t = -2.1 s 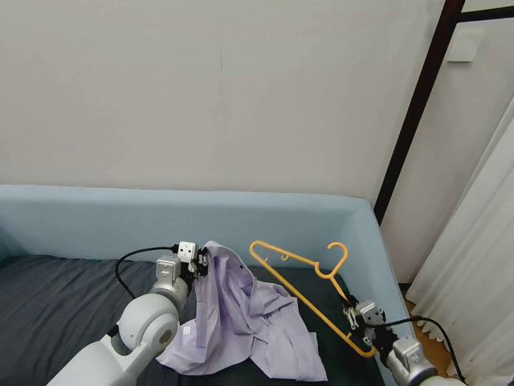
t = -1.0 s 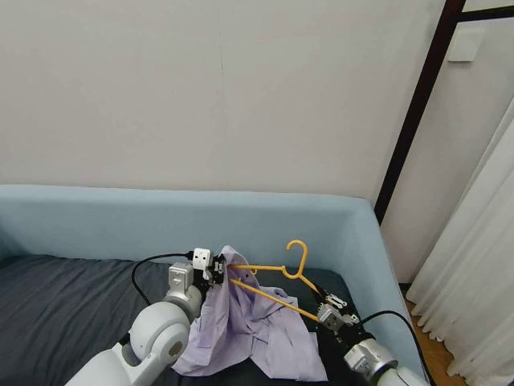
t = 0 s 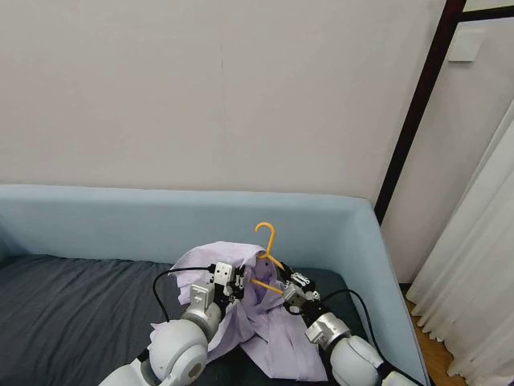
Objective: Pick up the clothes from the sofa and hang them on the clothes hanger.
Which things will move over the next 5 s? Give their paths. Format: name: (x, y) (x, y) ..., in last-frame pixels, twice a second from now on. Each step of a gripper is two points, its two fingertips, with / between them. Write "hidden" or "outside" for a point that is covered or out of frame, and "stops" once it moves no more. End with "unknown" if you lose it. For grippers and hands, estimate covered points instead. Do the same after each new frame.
lavender shirt: (244, 312) (243, 296) (242, 288) (241, 291) (240, 296) (243, 298) (242, 298) (242, 298) (242, 297) (241, 295) (239, 292)
orange plastic hanger: (248, 265) (254, 240) (258, 228) (257, 231) (267, 236) (270, 238) (267, 237) (266, 235) (267, 231) (266, 227) (264, 222)
robot's left gripper: (242, 267)/(242, 267) (239, 261)/(244, 263) (207, 234)/(228, 247) (200, 195)/(215, 227) (245, 191)/(250, 217) (241, 211)/(237, 236) (241, 229)/(237, 243) (238, 237)/(238, 238) (239, 235)/(239, 236) (240, 230)/(240, 231) (235, 224)/(235, 225)
robot's right gripper: (282, 266)/(281, 267) (287, 243)/(286, 244) (291, 230)/(289, 231) (283, 228)/(281, 229) (297, 236)/(296, 237) (299, 236)/(297, 237) (295, 233)/(293, 234) (293, 233)/(292, 234) (298, 236)/(287, 246) (307, 251)/(279, 273) (308, 289)/(284, 285)

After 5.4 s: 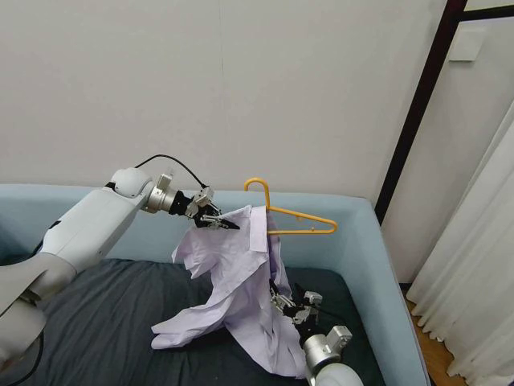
lavender shirt: (238, 289) (238, 289) (240, 289) (249, 286) (254, 280) (257, 271) (257, 263) (257, 258) (260, 261) (265, 269) (277, 273)
orange plastic hanger: (263, 218) (263, 219) (263, 218) (262, 215) (260, 213) (258, 212) (256, 206) (255, 204) (261, 206) (272, 209) (284, 212)
robot's left gripper: (237, 226)/(237, 226) (236, 227)/(236, 227) (237, 226)/(237, 227) (234, 223)/(234, 223) (229, 224)/(229, 224) (225, 219)/(225, 220) (232, 213)/(231, 213) (226, 212)/(226, 213) (228, 207)/(228, 208) (235, 222)/(235, 223) (258, 221)/(258, 222)
robot's right gripper: (296, 284)/(274, 280) (282, 284)/(271, 283) (282, 282)/(282, 282) (309, 256)/(309, 256) (321, 228)/(321, 228) (340, 216)/(339, 216) (324, 204)/(324, 204) (335, 195)/(335, 195) (329, 196)/(329, 196) (316, 197)/(316, 197) (297, 248)/(297, 248)

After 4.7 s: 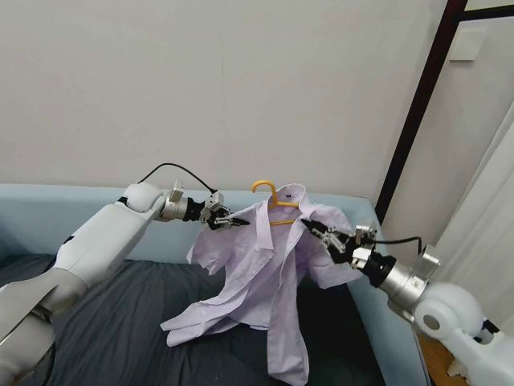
lavender shirt: (267, 272) (285, 274) (286, 272) (284, 269) (281, 271) (292, 280) (302, 289) (303, 292) (306, 290) (306, 275) (320, 245)
orange plastic hanger: (277, 210) (289, 214) (286, 209) (279, 203) (272, 205) (284, 217) (296, 228) (294, 230) (290, 225) (294, 200) (312, 155)
robot's left gripper: (247, 221)/(247, 222) (261, 228)/(261, 229) (261, 224)/(261, 224) (247, 211)/(247, 212) (241, 214)/(241, 214) (248, 224)/(247, 224) (264, 229)/(263, 229) (263, 229)/(263, 230) (266, 221)/(264, 227) (250, 163)/(246, 185) (225, 121)/(240, 136)
robot's right gripper: (305, 220)/(305, 220) (296, 252)/(296, 252) (296, 256)/(295, 257) (290, 260)/(277, 269) (350, 205)/(323, 224) (348, 228)/(331, 250) (351, 237)/(337, 255) (346, 253)/(344, 262) (343, 251)/(342, 253) (345, 222)/(344, 223) (361, 174)/(359, 175)

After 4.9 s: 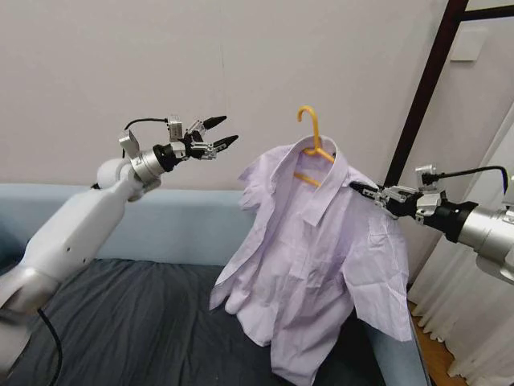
lavender shirt: (314, 253) (340, 223) (349, 226) (348, 230) (343, 232) (338, 233) (341, 238) (346, 235) (351, 217) (363, 204) (376, 191)
orange plastic hanger: (311, 162) (320, 135) (334, 137) (330, 141) (326, 143) (322, 144) (320, 149) (324, 144) (341, 125) (355, 113) (370, 101)
robot's left gripper: (225, 119)/(236, 136) (247, 166)/(272, 176) (272, 185)/(301, 197) (296, 162)/(324, 169) (297, 138)/(309, 140) (293, 127)/(294, 127) (307, 146)/(307, 146) (300, 143)/(310, 148) (242, 175)/(269, 184) (230, 195)/(261, 203) (221, 198)/(252, 204)
robot's right gripper: (357, 185)/(355, 185) (362, 153)/(360, 152) (375, 154)/(372, 154) (372, 158)/(370, 157) (366, 162)/(364, 162) (366, 162)/(363, 162) (366, 157)/(364, 157) (370, 153)/(368, 152) (387, 135)/(385, 134) (417, 106)/(414, 105) (434, 94)/(432, 93)

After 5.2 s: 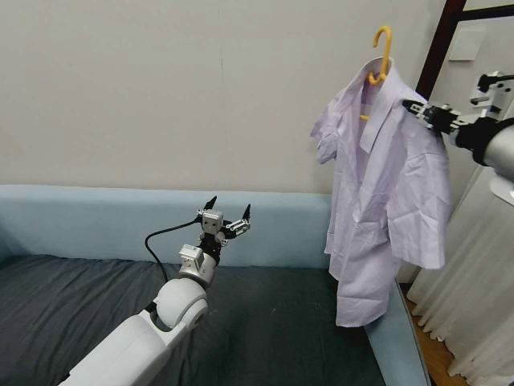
lavender shirt: (381, 186) (373, 169) (383, 153) (407, 145) (412, 142) (422, 144) (434, 150) (432, 149) (430, 148) (422, 146) (420, 151)
orange plastic hanger: (376, 96) (393, 67) (422, 42) (453, 37) (460, 34) (470, 33) (485, 36) (484, 42) (483, 47) (467, 47) (465, 53)
robot's left gripper: (216, 199)/(247, 206) (212, 197)/(243, 203) (212, 194)/(243, 201) (205, 193)/(237, 199) (204, 192)/(236, 199) (204, 192)/(237, 199) (203, 195)/(236, 202) (202, 193)/(235, 200) (191, 191)/(224, 197) stops
robot's right gripper: (406, 102)/(403, 101) (393, 61)/(390, 61) (433, 44)/(430, 43) (462, 40)/(459, 39) (480, 33)/(477, 32) (486, 34)/(482, 33) outside outside/(510, 49) (500, 38)/(495, 38) (469, 45)/(466, 45) (457, 50)/(454, 50)

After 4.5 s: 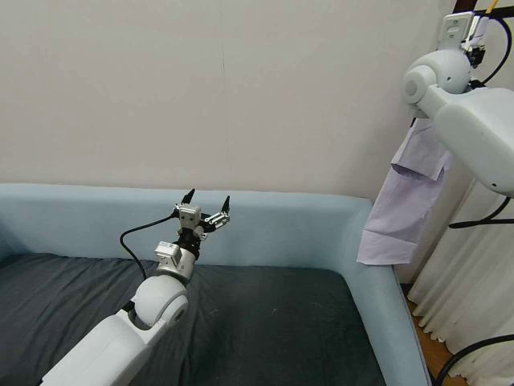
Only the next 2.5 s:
orange plastic hanger: (467, 47) (465, 53) (462, 59) (460, 62) stops
robot's left gripper: (195, 191)/(227, 197) (194, 192)/(226, 198) (187, 198)/(219, 203) (179, 206)/(213, 205) (137, 245)/(176, 238) (154, 271)/(191, 264)
robot's right gripper: (469, 45)/(466, 45) (457, 50)/(454, 50) (439, 69)/(412, 66) (391, 127)/(358, 126) (396, 213)/(359, 214) (418, 264)/(375, 260)

